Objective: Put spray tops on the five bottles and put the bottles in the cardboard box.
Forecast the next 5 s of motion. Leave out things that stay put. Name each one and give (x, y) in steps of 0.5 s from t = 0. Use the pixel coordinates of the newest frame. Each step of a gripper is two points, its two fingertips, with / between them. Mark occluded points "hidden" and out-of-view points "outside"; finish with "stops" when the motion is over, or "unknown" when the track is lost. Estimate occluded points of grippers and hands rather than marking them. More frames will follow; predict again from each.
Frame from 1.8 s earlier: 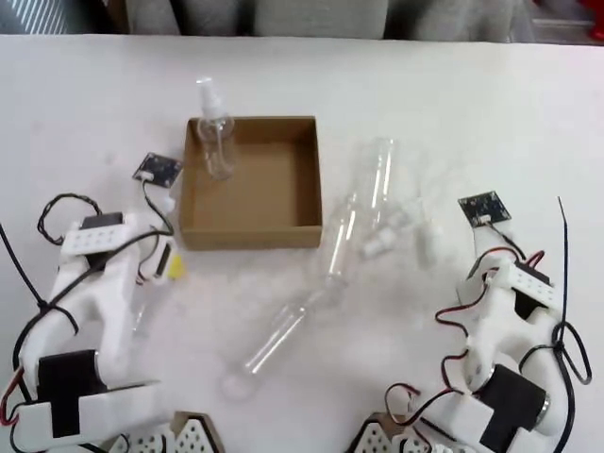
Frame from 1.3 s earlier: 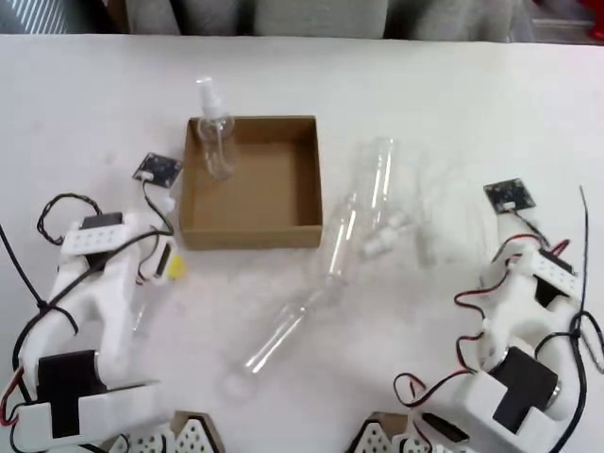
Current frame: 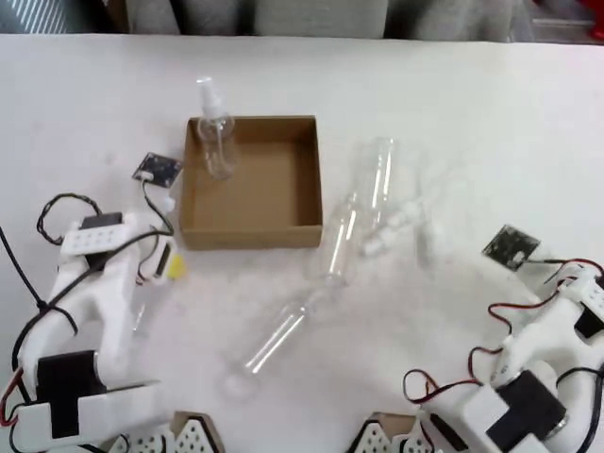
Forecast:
white spray top: (534, 312) (534, 312) (534, 312) (540, 309) (546, 306) (535, 289) (526, 280) (517, 272) (502, 256) (504, 257) (494, 261)
right gripper: (519, 307)/(536, 323) (534, 306)/(545, 326) (538, 307)/(548, 327) (543, 302)/(553, 322) (547, 297)/(558, 317) (540, 280)/(552, 299) (531, 270)/(543, 288) (521, 261)/(534, 277) (511, 246)/(523, 264) (510, 247)/(522, 265) (492, 252)/(507, 267)

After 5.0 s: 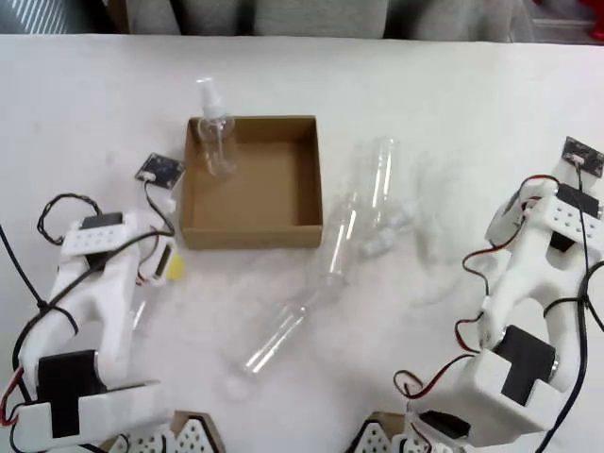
white spray top: (494, 261) (492, 260) (489, 251) (485, 244) (482, 239) (480, 235) hidden hidden (474, 147) (506, 113) (509, 110)
clear plastic bottle: (142, 295) (142, 295) (142, 295) (142, 295) (142, 295) (142, 295) (142, 295) (141, 281) (138, 233) (167, 200) (233, 219)
left gripper: (129, 267)/(180, 277) (129, 267)/(180, 277) (129, 267)/(180, 277) (129, 267)/(180, 277) (129, 267)/(180, 277) (129, 267)/(180, 277) (129, 267)/(180, 277) (126, 254)/(177, 263) (118, 205)/(173, 212) (149, 169)/(208, 180) (224, 187)/(277, 206)
right gripper: (492, 252)/(507, 267) (489, 250)/(504, 265) (485, 242)/(501, 255) (482, 235)/(498, 248) (479, 230)/(495, 242) (476, 223)/(494, 233) (474, 213)/(494, 222) (457, 196)/(481, 201) (456, 152)/(487, 157) (481, 107)/(524, 114) (477, 100)/(532, 107)

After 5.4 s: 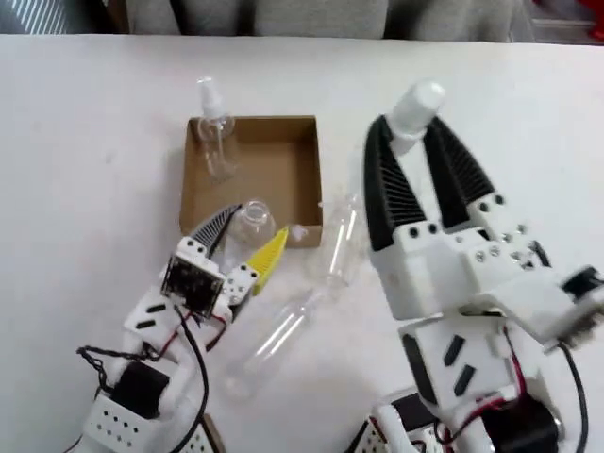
white spray top: (413, 119) (333, 99) (305, 95) (277, 92) (261, 109) (254, 140) (242, 161) (240, 172) (244, 177) (249, 185) (249, 186)
clear plastic bottle: (245, 240) (241, 238) (237, 235) (233, 233) stops
left gripper: (241, 205)/(288, 226) (235, 203)/(281, 224) (230, 201)/(277, 220) (226, 198)/(274, 216) stops
right gripper: (382, 115)/(432, 115) (308, 97)/(351, 92) (281, 95)/(322, 87) (254, 93)/(293, 83) (238, 109)/(275, 98) (235, 139)/(267, 130) (224, 164)/(255, 153) (223, 177)/(253, 165) (227, 183)/(258, 171) (231, 189)/(264, 177) (230, 198)/(272, 176)

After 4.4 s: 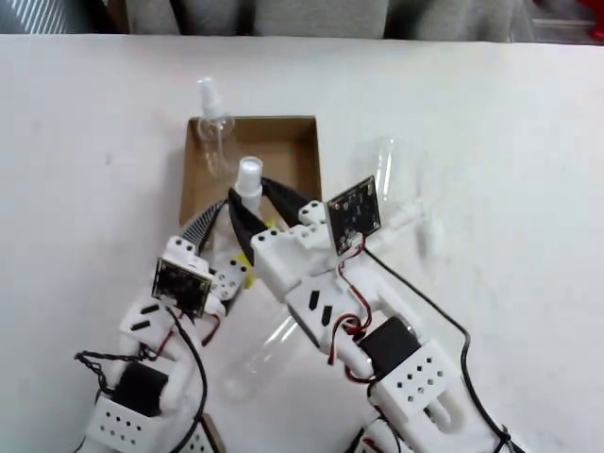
white spray top: (249, 185) (249, 186) (248, 187) (248, 187) (248, 187) (236, 190) (243, 189) (202, 169) (180, 165) (160, 149) (195, 101)
clear plastic bottle: (233, 233) (232, 233) (231, 233) (231, 233) (231, 233) (228, 233) (230, 234) (195, 214) (185, 198) (167, 179) (187, 156)
left gripper: (227, 199)/(274, 219) (226, 199)/(273, 217) (226, 198)/(273, 216) (226, 198)/(272, 216) (226, 198)/(272, 216) (222, 197)/(269, 216) (225, 197)/(272, 216) (182, 173)/(235, 183) (161, 159)/(219, 168) (141, 141)/(207, 149) (176, 113)/(230, 123)
right gripper: (231, 188)/(262, 177) (230, 196)/(271, 176) (230, 203)/(279, 175) (273, 170)/(292, 160) (298, 159)/(309, 155) (256, 157)/(264, 155) (290, 168)/(296, 167) (357, 213)/(363, 210) (368, 214)/(376, 210) stops

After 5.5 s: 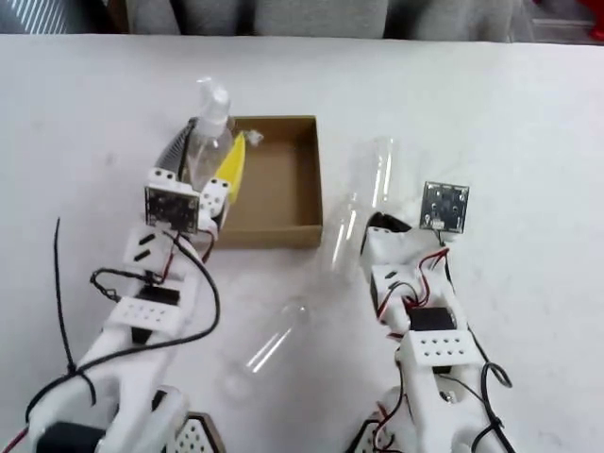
white spray top: (214, 112) (225, 135) (226, 138) (223, 133) (221, 128) (220, 127) (220, 131) (221, 141) (219, 140) (213, 144) (213, 144)
clear plastic bottle: (206, 162) (213, 178) (214, 181) (213, 176) (212, 171) (211, 169) (211, 173) (213, 181) stops
left gripper: (196, 118)/(243, 131) (206, 142)/(249, 151) (208, 144)/(250, 154) (205, 140)/(248, 148) (203, 135)/(245, 142) (201, 133)/(243, 139) (202, 139)/(243, 143) (203, 141)/(253, 149) (201, 142)/(253, 150) (198, 143)/(250, 151) (192, 137)/(248, 143)

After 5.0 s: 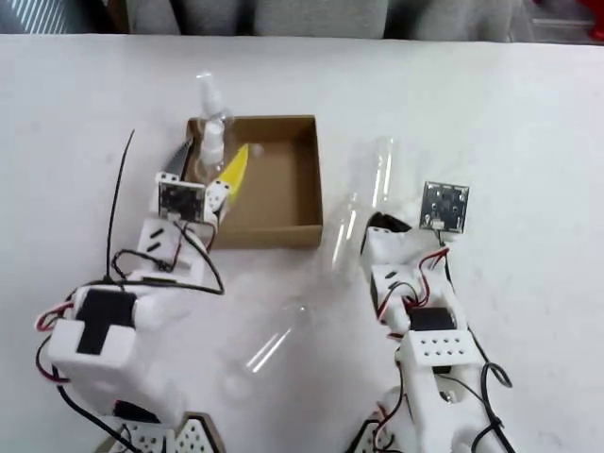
left gripper: (192, 137)/(248, 143) (188, 138)/(244, 146) (179, 141)/(238, 151) (153, 178)/(217, 189) (119, 216)/(190, 226) (163, 262)/(221, 286) (218, 293)/(266, 331) (246, 303)/(297, 344) (261, 305)/(310, 345) (267, 296)/(314, 335) (270, 288)/(318, 326)
right gripper: (370, 217)/(377, 213) (376, 215)/(384, 214) (376, 215)/(384, 214) (376, 215)/(384, 214) (378, 215)/(387, 214) (384, 215)/(392, 214) (387, 214)/(395, 214) stops

